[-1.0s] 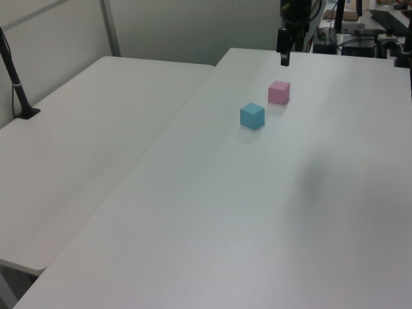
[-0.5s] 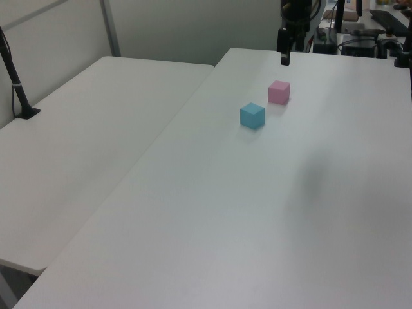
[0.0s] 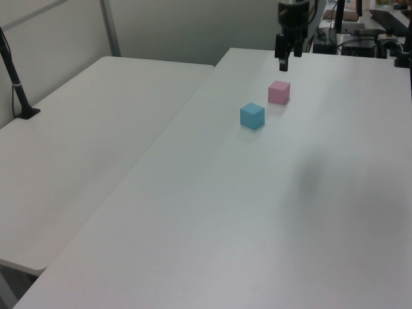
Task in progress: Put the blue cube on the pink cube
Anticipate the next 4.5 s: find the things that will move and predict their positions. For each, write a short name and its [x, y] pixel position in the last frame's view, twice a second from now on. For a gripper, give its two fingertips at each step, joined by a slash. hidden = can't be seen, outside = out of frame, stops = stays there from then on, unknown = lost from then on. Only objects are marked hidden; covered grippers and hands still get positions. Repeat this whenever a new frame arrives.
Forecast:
blue cube: [252, 116] [252, 116] [252, 116] [252, 116] [254, 112] [264, 92] [275, 81] [285, 75] stops
gripper: [298, 57]/[284, 70] [278, 81]/[262, 92] [267, 102]/[250, 112] [265, 107]/[248, 117] [259, 114]/[249, 120] [275, 87]/[267, 93] [284, 74]/[277, 81] [291, 72]/[284, 78] [293, 66]/[281, 76] [295, 35]/[282, 47]

